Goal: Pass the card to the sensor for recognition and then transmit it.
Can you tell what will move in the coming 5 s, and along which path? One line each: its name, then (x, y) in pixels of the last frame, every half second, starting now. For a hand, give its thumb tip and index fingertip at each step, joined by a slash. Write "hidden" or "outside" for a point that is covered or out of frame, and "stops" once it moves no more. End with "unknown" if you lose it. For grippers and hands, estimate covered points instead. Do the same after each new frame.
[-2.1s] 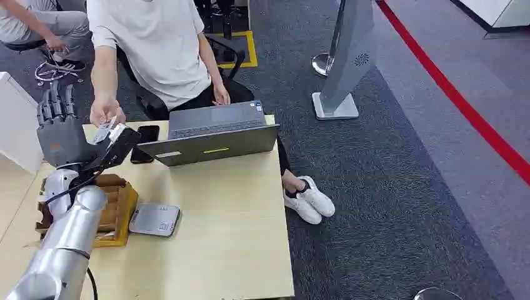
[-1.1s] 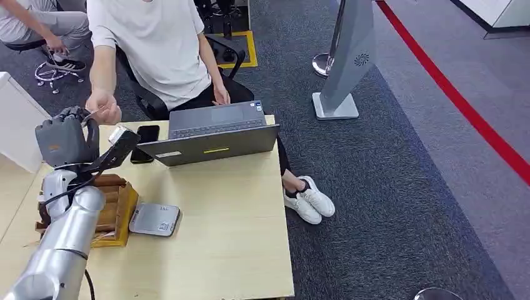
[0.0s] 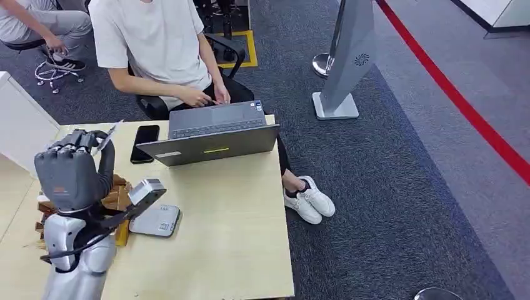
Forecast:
small white printed card: (109, 136) (142, 180) hidden (158, 216) (146, 193) (110, 132) (55, 72) (27, 58) (105, 135) (143, 180) (125, 177)
grey five-fingered robot hand: (108, 141)/(104, 134) (140, 181)/(139, 174) (148, 206)/(147, 196) (149, 212)/(148, 203) (140, 193)/(139, 183) (108, 141)/(105, 130) (53, 83)/(47, 70) (26, 65)/(18, 53) (46, 87)/(20, 47) (64, 117)/(22, 66) (78, 150)/(31, 109)
human hand on the left: (209, 98)/(207, 103) (209, 96)/(208, 103) (209, 96)/(208, 103) (209, 97)/(209, 103) (201, 88)/(204, 92) (148, 70)/(152, 78) (56, 55)/(66, 72) (18, 45)/(33, 61) (46, 73)/(43, 81) (88, 111)/(80, 122) (135, 157)/(128, 175)
human hand on the right: (216, 100)/(221, 104) (213, 94)/(210, 102) (212, 93)/(210, 101) (213, 95)/(214, 102) (215, 99)/(220, 104) stops
bystander's hand: (64, 46)/(66, 53) (65, 46)/(67, 53) (65, 46)/(67, 53) (65, 46)/(67, 52) (66, 44)/(69, 51) (71, 33)/(75, 41) (76, 22)/(82, 28) outside outside outside outside

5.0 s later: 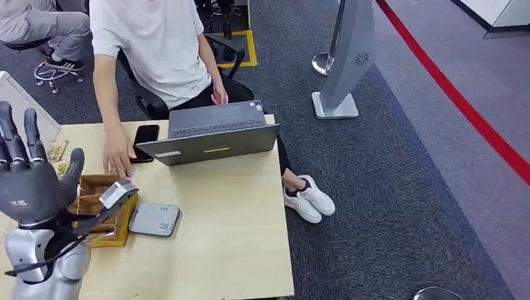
small white printed card: (125, 177) (105, 145) stops
grey five-fingered robot hand: (78, 150)/(31, 109) (95, 235)/(96, 194) (92, 246)/(97, 203) (90, 249)/(95, 204) (87, 253)/(92, 204) (88, 255)/(93, 206) (89, 257)/(94, 208) (89, 254)/(94, 207) (84, 240)/(86, 232) (82, 238)/(84, 220) (84, 241)/(85, 206)
human hand on the left: (135, 157)/(128, 175) (134, 109)/(132, 123) (209, 93)/(211, 100) (215, 96)/(215, 103) stops

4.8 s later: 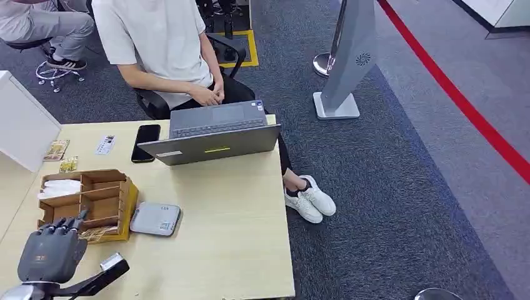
yellow packet in clear wrapper: (87, 236) (89, 235) (99, 206) (106, 209) stops
grey five-fingered robot hand: (84, 240)/(85, 211) (84, 243)/(84, 198) (83, 256)/(84, 207) (79, 254)/(80, 207) (69, 256)/(67, 207) (59, 257)/(54, 208) (51, 255)/(46, 210) (55, 244)/(54, 220) (60, 237)/(60, 226) stops
human hand on the left: (217, 96)/(217, 104) (218, 96)/(218, 104) (218, 96)/(218, 104) (218, 96)/(218, 104) (183, 118)/(175, 127) (147, 141)/(131, 150) (119, 159)/(97, 169) (118, 160)/(96, 171) (117, 161)/(96, 172) (118, 165)/(99, 178) (123, 174)/(104, 195)

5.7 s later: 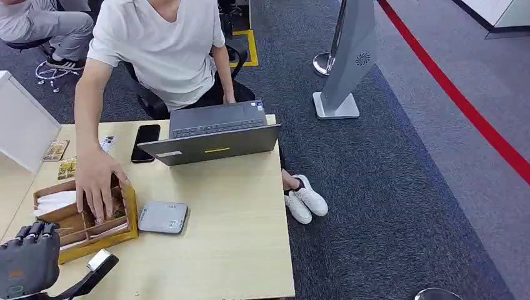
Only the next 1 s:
grey five-fingered robot hand: (55, 238)/(55, 225) (51, 186)/(48, 174) (46, 135)/(41, 122)
human hand on the left: (128, 186)/(110, 218) (94, 160)/(84, 185) (59, 133)/(58, 152)

